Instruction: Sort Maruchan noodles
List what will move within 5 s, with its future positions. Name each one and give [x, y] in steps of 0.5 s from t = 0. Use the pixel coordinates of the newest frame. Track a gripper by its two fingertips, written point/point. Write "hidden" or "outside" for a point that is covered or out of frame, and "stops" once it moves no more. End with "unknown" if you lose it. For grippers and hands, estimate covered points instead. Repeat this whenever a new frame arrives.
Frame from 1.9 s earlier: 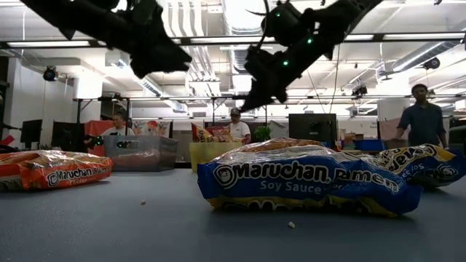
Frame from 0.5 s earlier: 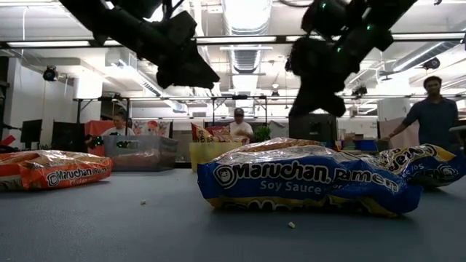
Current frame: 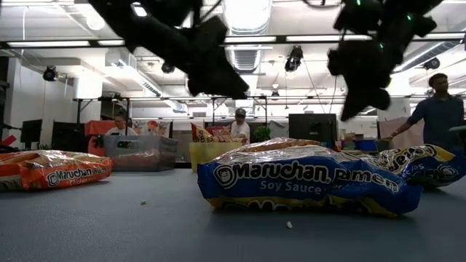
blue soy sauce ramen packet: [348, 162] [348, 162] [348, 162] [348, 162] [348, 162] [348, 162] [348, 162] [347, 160] [345, 152] [325, 127] [295, 106]
robot's left gripper: [244, 94]/[247, 88] [289, 112]/[294, 110] [319, 135]/[326, 134] [317, 159]/[322, 159] [309, 169]/[313, 169] [310, 169]/[313, 169] [310, 169]/[314, 169] [310, 169]/[314, 169] [308, 157]/[312, 157] [292, 123]/[295, 122] [251, 60]/[253, 57]
robot's right gripper: [344, 121]/[344, 121] [377, 145]/[377, 145] [368, 145]/[376, 149] [357, 148]/[374, 162] [345, 144]/[359, 162] [346, 145]/[359, 163] [337, 148]/[348, 166] [333, 152]/[340, 163] [331, 147]/[334, 153] [319, 122]/[320, 128] [288, 90]/[290, 94]

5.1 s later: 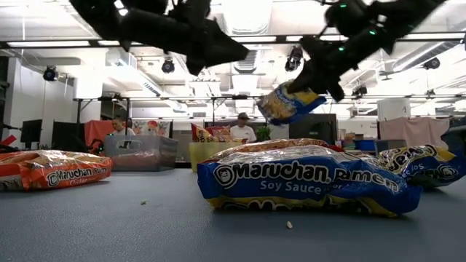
blue soy sauce ramen packet: [290, 104] [293, 130] hidden hidden hidden hidden hidden hidden hidden hidden hidden
robot's left gripper: [245, 55]/[246, 52] [232, 52]/[233, 48] [231, 56]/[232, 52] [231, 57]/[232, 53] [231, 57]/[232, 53] [231, 57]/[232, 53] [231, 57]/[232, 53] [231, 59]/[232, 54] [140, 122]/[144, 123] [92, 147]/[96, 151] [84, 157]/[88, 162]
robot's right gripper: [288, 93]/[291, 96] [288, 122]/[291, 124] [291, 138]/[297, 139] [295, 123]/[302, 124] [296, 137]/[296, 137] [297, 140]/[297, 140] [280, 138]/[280, 138] [282, 131]/[282, 131] [287, 100]/[287, 100] stops

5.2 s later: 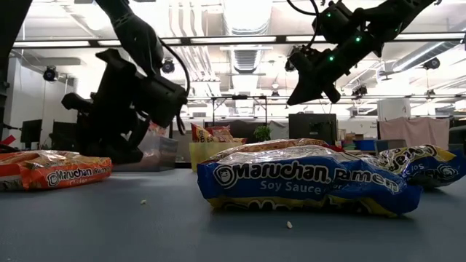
orange chicken ramen packet: [64, 164] [74, 163] [84, 162] hidden hidden hidden hidden hidden hidden [246, 151] [238, 124]
robot's left gripper: [85, 162]/[90, 169] [85, 165]/[91, 174] [101, 170]/[101, 170] [240, 117]/[240, 117] [229, 128]/[233, 127] [221, 141]/[219, 144] [220, 159]/[220, 159] [209, 176]/[209, 176] [212, 174]/[212, 174] [214, 152]/[214, 152] [215, 96]/[217, 93]
robot's right gripper: [288, 103]/[288, 103] [288, 103]/[288, 103] [290, 106]/[290, 106] [293, 114]/[293, 114] [290, 111]/[290, 111] [304, 128]/[308, 133] [288, 136]/[300, 152] [262, 147]/[276, 165] [248, 150]/[258, 166] [252, 148]/[254, 152] [252, 115]/[252, 117]

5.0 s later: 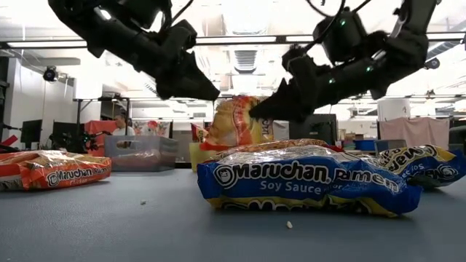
orange chicken ramen packet: [238, 124] [238, 120] [239, 119] [240, 117] [194, 95] [160, 91] [162, 120] [165, 137] stops
robot's left gripper: [215, 96]/[217, 93] [219, 108]/[225, 99] [235, 112]/[240, 102] [236, 110]/[238, 105] [217, 68]/[220, 65] [150, 76]/[157, 78] [156, 108]/[162, 112] [168, 116]/[176, 121] [164, 120]/[177, 128] [175, 98]/[186, 102] [217, 106]/[217, 101]
robot's right gripper: [252, 115]/[252, 117] [252, 110]/[252, 111] [251, 109]/[252, 110] [250, 102]/[252, 107] [274, 52]/[275, 63] [275, 58]/[277, 67] [270, 75]/[272, 84] [270, 75]/[272, 83] [270, 75]/[272, 83] [270, 75]/[273, 85] [277, 75]/[277, 89]

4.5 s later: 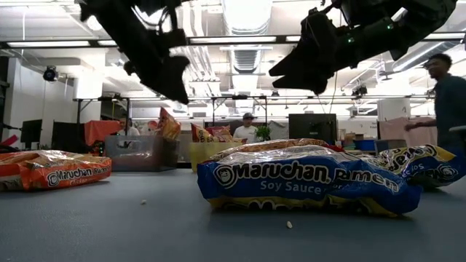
red and yellow ramen packet: [275, 161] [275, 161] [275, 161] [275, 161] [275, 161] [245, 162] [250, 160] [255, 158] [255, 155] [249, 132] [242, 94]
robot's left gripper: [175, 98]/[186, 102] [217, 106]/[217, 101] [256, 122]/[254, 111] [270, 135]/[269, 131] [260, 151]/[260, 151] [228, 132]/[228, 132] [213, 156]/[213, 156] [215, 182]/[215, 182] [217, 180]/[217, 180] [220, 150]/[220, 150] [222, 44]/[222, 44]
robot's right gripper: [270, 75]/[273, 85] [277, 75]/[277, 89] [311, 81]/[305, 102] [324, 127]/[314, 145] [314, 117]/[305, 134] [300, 120]/[297, 132] [283, 134]/[293, 147] [260, 139]/[273, 157] [249, 148]/[257, 163] [249, 117]/[252, 127] [244, 82]/[247, 90]

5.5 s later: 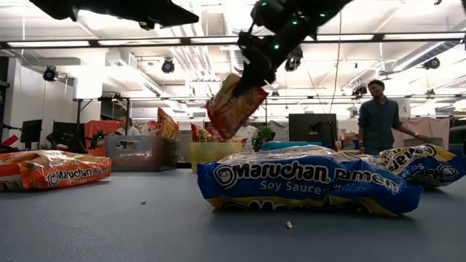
red and yellow ramen packet: [235, 107] [228, 122] [225, 133] [224, 134] [219, 139] stops
blue soy sauce ramen packet: [414, 167] [414, 167] [414, 167] [414, 167] [414, 167] [414, 167] [414, 167] [414, 167] [414, 167] [382, 166] [333, 164]
robot's left gripper: [197, 18]/[197, 18] [181, 18]/[181, 18] stops
robot's right gripper: [235, 95]/[238, 96] [232, 113]/[230, 112] [224, 120]/[223, 118] [214, 110]/[214, 109] [202, 127]/[202, 126] [197, 125]/[197, 124] [216, 97]/[217, 96] [252, 66]/[252, 70] [292, 103]/[292, 109] [382, 144]/[381, 150] [288, 141]/[289, 142]

